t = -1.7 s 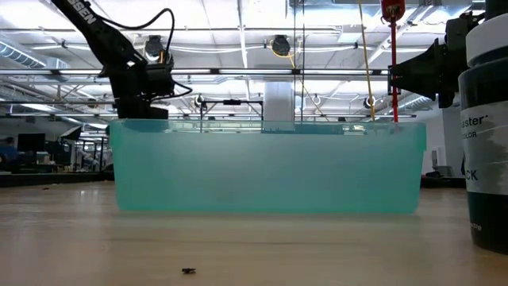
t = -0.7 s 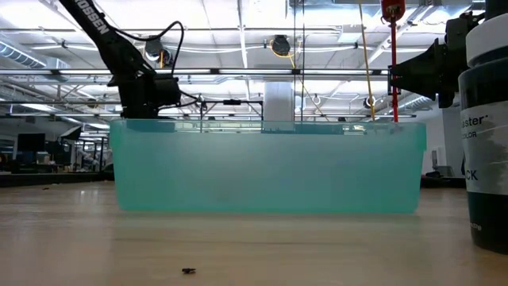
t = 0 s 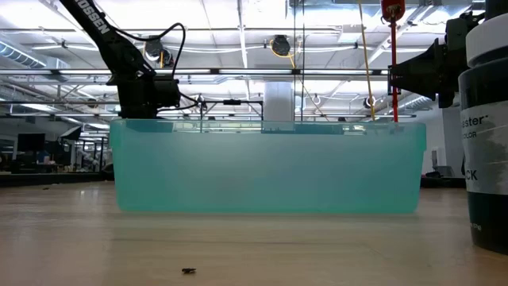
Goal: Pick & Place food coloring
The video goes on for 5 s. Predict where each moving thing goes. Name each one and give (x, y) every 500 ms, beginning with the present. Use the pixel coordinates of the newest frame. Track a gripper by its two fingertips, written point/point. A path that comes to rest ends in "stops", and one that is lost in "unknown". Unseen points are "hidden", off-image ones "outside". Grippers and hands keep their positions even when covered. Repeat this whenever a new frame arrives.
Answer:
robot's left gripper: (144, 174)/(148, 175) (156, 145)/(158, 146) (196, 97)/(197, 96) (196, 168)/(195, 168) (199, 154)/(198, 151) (143, 105)/(152, 106) (126, 158)/(137, 158) (123, 169)/(134, 170) (123, 170)/(133, 171) (123, 175)/(132, 175) (126, 179)/(133, 180)

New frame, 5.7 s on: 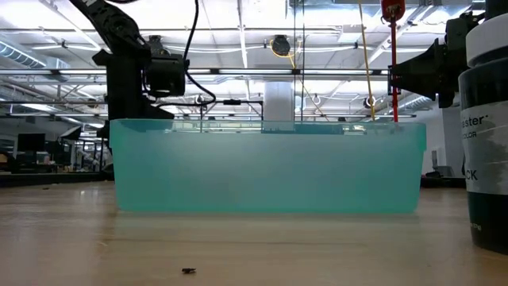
robot's left gripper: (128, 177)/(131, 178) (181, 95)/(182, 93) (227, 142)/(226, 142) (226, 172)/(225, 173) (228, 177)/(226, 178) (233, 133)/(233, 130) (157, 120)/(165, 121) (147, 160)/(158, 160) (143, 167)/(154, 168) (143, 183)/(153, 184) (142, 181)/(150, 182)

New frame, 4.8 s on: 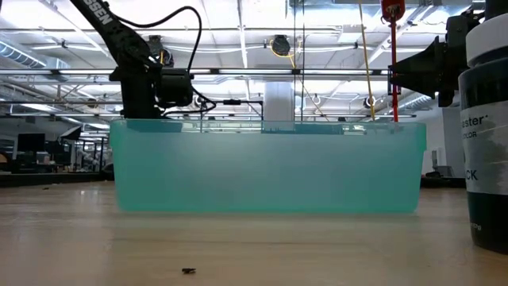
robot's left gripper: (144, 182)/(153, 183) (146, 175)/(153, 176) (143, 175)/(150, 176) (156, 156)/(157, 156) (180, 99)/(180, 98) (179, 142)/(177, 142) (179, 177)/(174, 178) (180, 114)/(174, 111) (161, 142)/(165, 145) (161, 167)/(164, 168) (158, 167)/(151, 168)

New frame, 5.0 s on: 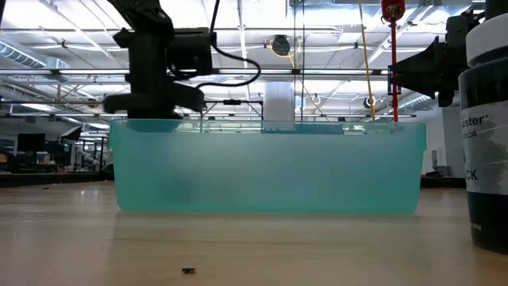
orange food coloring bottle: hidden hidden hidden hidden hidden hidden (248, 62) (277, 95) (285, 99) stops
robot's left gripper: (158, 167)/(151, 168) (157, 169)/(142, 171) (166, 181)/(142, 184) (162, 191)/(149, 194) (149, 167)/(143, 168) (198, 80)/(198, 80) (244, 77)/(245, 77) (274, 108)/(274, 109) (278, 107)/(278, 107) (271, 108)/(271, 109) (279, 105)/(279, 106)
robot's right gripper: (390, 82)/(392, 90) (390, 82)/(392, 90) (390, 82)/(392, 90) (390, 82)/(392, 91) (390, 82)/(392, 91) (390, 82)/(392, 91) (395, 52)/(396, 64) (360, 68)/(363, 73) (294, 82)/(298, 86) (280, 91)/(285, 96) (278, 91)/(282, 96)

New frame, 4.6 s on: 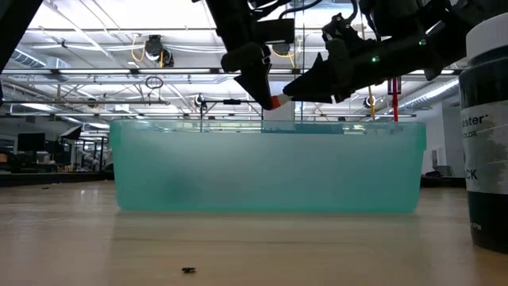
orange food coloring bottle: (278, 101) (284, 98) (285, 98) (291, 73) (298, 88) hidden hidden hidden hidden hidden hidden
robot's left gripper: (271, 108)/(271, 109) (279, 105)/(279, 106) (278, 105)/(278, 106) (266, 89)/(265, 86) (239, 46)/(239, 42) (222, 64)/(222, 62) (221, 65)/(222, 63) (220, 67)/(222, 66) (208, 83)/(212, 83) (177, 106)/(182, 106) (170, 141)/(172, 143)
robot's right gripper: (279, 90)/(285, 95) (279, 91)/(282, 96) (281, 97)/(282, 98) (291, 72)/(291, 74) (294, 64)/(293, 66) (316, 156)/(315, 156) (333, 182)/(332, 181) (324, 160)/(323, 160) (320, 74)/(321, 76) (343, 71)/(346, 74) (348, 63)/(350, 66)

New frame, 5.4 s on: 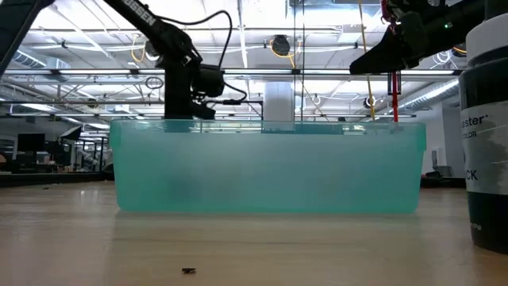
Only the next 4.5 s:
grey-white food coloring bottle: hidden hidden hidden hidden hidden (214, 69) (266, 122) hidden hidden hidden
robot's left gripper: (175, 158)/(176, 161) (170, 170)/(172, 172) (171, 171)/(172, 172) (171, 172)/(172, 172) (181, 142)/(181, 142) (217, 65)/(215, 64) (267, 113)/(263, 113) (261, 159)/(258, 159) (259, 166)/(252, 165) (242, 104)/(235, 101)

